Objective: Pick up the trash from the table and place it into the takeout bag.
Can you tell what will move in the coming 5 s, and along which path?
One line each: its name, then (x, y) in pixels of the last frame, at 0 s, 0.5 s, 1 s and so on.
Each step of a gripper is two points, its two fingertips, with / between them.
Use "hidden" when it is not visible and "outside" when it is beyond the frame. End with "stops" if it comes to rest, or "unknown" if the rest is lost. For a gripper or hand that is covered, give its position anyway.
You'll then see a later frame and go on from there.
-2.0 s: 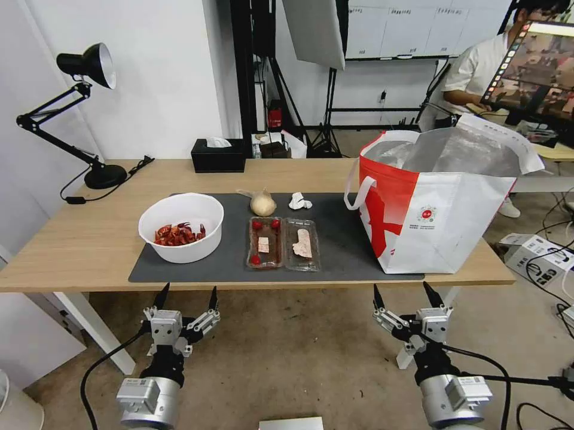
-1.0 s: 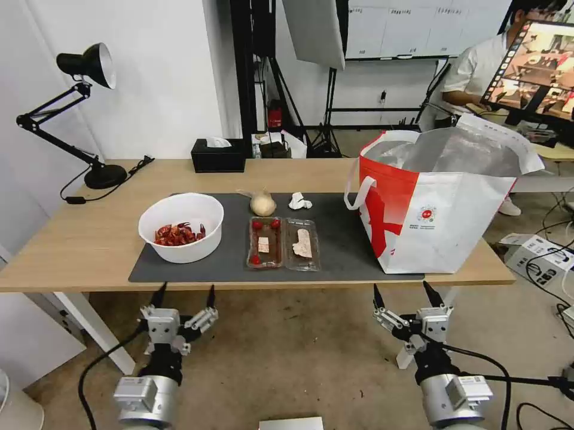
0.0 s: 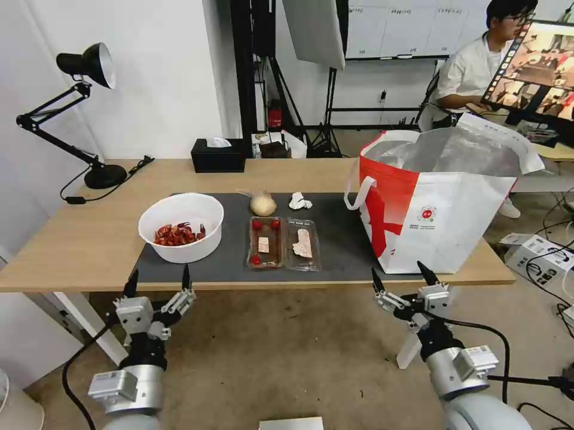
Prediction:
robot's left gripper: (136, 274)/(187, 267) (148, 284)/(197, 278) (148, 286)/(198, 280) (148, 286)/(198, 280) (147, 287)/(197, 280) (141, 287)/(192, 281) (135, 291)/(187, 287) (136, 295)/(186, 291) stops
robot's right gripper: (420, 265)/(374, 272) (416, 273)/(371, 278) (415, 274)/(370, 279) (417, 272)/(372, 279) (414, 274)/(369, 280) (361, 275)/(334, 264) (294, 277)/(286, 247) (288, 278)/(279, 248) (290, 278)/(280, 247) (294, 277)/(285, 246) (296, 276)/(286, 244)

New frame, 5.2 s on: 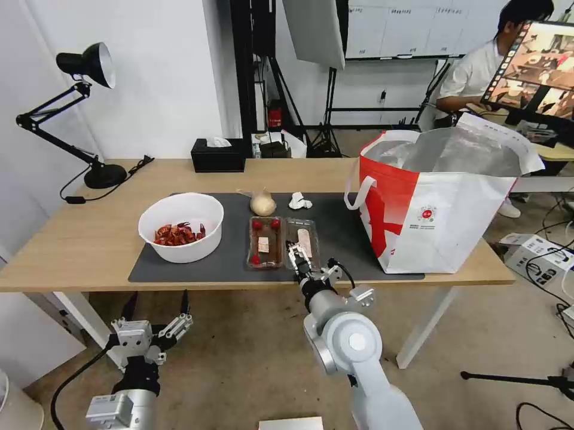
clear plastic clamshell food container: (283, 244) (283, 244) (283, 240) (285, 235) (282, 233) (276, 232) (270, 232) (266, 234) stops
robot's right gripper: (297, 274)/(286, 243) (297, 272)/(286, 241) (296, 267)/(285, 236) (301, 256)/(286, 228) (305, 243)/(285, 218) (304, 235)/(284, 210) (272, 237)/(249, 214) (263, 244)/(242, 219) (281, 167)/(249, 169) (252, 183)/(243, 188) (248, 209)/(248, 209)

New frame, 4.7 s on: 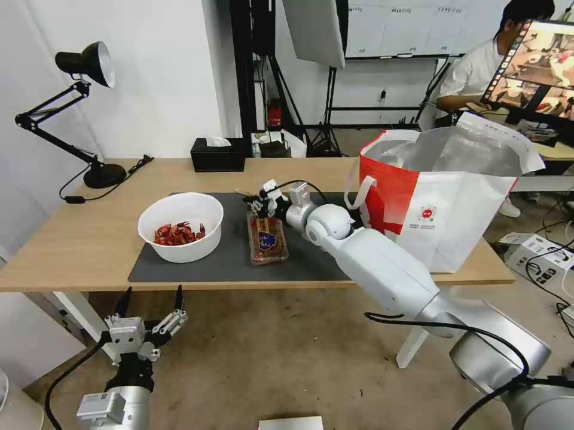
robot's left gripper: (129, 291)/(181, 288) (133, 292)/(184, 288) (134, 292)/(184, 289) (131, 290)/(183, 286) (147, 274)/(192, 270) (219, 260)/(243, 249) (240, 241)/(259, 227) (241, 243)/(261, 229) (241, 244)/(261, 229) stops
robot's right gripper: (248, 198)/(245, 200) (249, 211)/(249, 211) (252, 217)/(252, 217) (249, 208)/(249, 208) (263, 189)/(262, 189) (268, 196)/(268, 196) (266, 193)/(265, 193) (252, 205)/(252, 205) (254, 213)/(254, 213) (253, 217)/(253, 217) (255, 218)/(255, 218)

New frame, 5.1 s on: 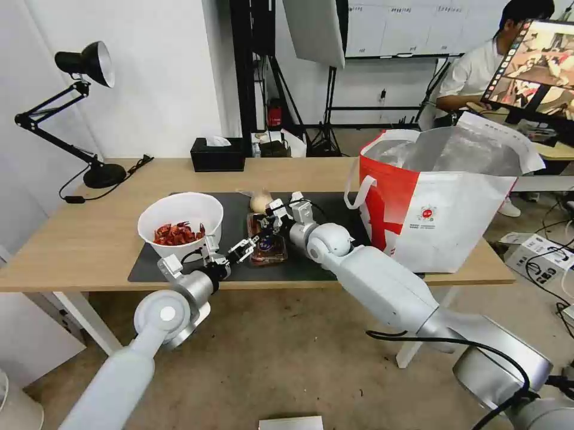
clear plastic clamshell food container: (267, 239) (267, 239) (267, 239) (269, 238) (272, 237) (273, 235) (273, 228) (268, 207) (261, 176) (254, 144) (292, 131)
robot's left gripper: (243, 248)/(263, 233) (246, 249)/(267, 234) (250, 252)/(270, 236) (254, 250)/(272, 237) (261, 248)/(267, 244) (265, 248)/(265, 248) (262, 244)/(262, 244) (252, 231)/(252, 231) (234, 200)/(234, 200) (236, 166)/(236, 166) (273, 122)/(273, 121)
robot's right gripper: (255, 218)/(255, 218) (256, 218)/(256, 218) (257, 218)/(257, 218) (257, 217)/(257, 217) (258, 218)/(258, 218) (258, 214)/(258, 214) (269, 184)/(269, 184) (315, 177)/(298, 180) (360, 225)/(325, 233) (380, 258)/(340, 270) (411, 277)/(366, 285)

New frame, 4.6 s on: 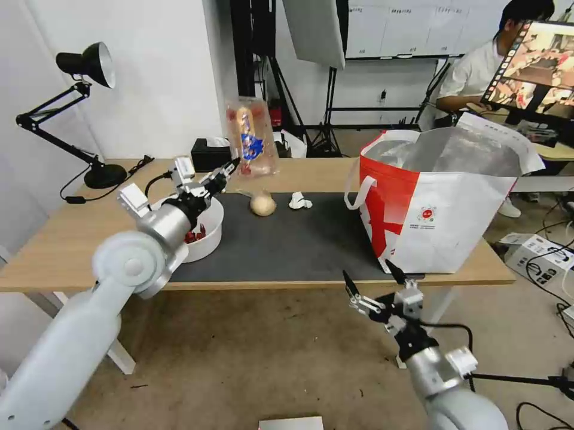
clear plastic clamshell food container: (252, 138) (302, 130) (352, 121) (395, 118) (409, 127) hidden hidden hidden hidden hidden hidden
robot's left gripper: (238, 161)/(238, 161) (287, 116)/(288, 116) (355, 122)/(355, 122) (380, 137)/(381, 137) (392, 148)/(392, 148) (395, 154)/(407, 154) (362, 153)/(397, 151) (283, 187)/(321, 186) (227, 217)/(265, 220) (192, 256)/(235, 259) (180, 292)/(224, 293)
robot's right gripper: (385, 262)/(344, 273) (414, 280)/(368, 288) (410, 299)/(364, 305) (413, 302)/(367, 308) (412, 302)/(366, 308) (411, 303)/(365, 309) (410, 304)/(364, 309) (405, 298)/(360, 305) (393, 298)/(349, 307) (380, 302)/(337, 312) (389, 304)/(343, 313)

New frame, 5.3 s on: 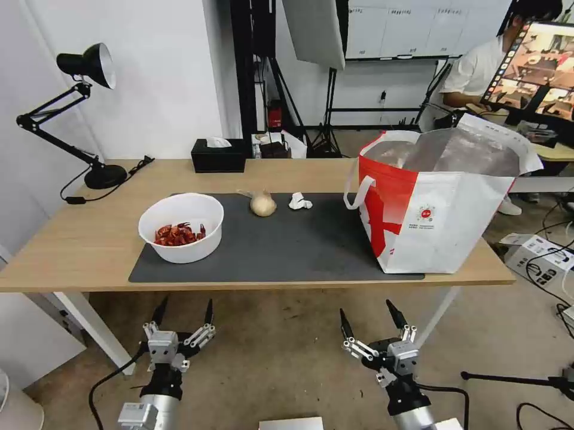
robot's left gripper: (167, 299)/(213, 300) (160, 305)/(206, 306) (163, 306)/(209, 308) (166, 307)/(211, 310) (166, 306)/(211, 310) (157, 305)/(202, 308) (152, 307)/(197, 308) stops
robot's right gripper: (388, 303)/(342, 312) (387, 302)/(342, 310) (385, 301)/(341, 310) (370, 282)/(326, 294) (340, 245)/(301, 261) (327, 222)/(290, 230) (322, 206)/(286, 207) (312, 194)/(279, 194) (321, 193)/(289, 192) (323, 192)/(293, 192) (315, 193)/(286, 195)

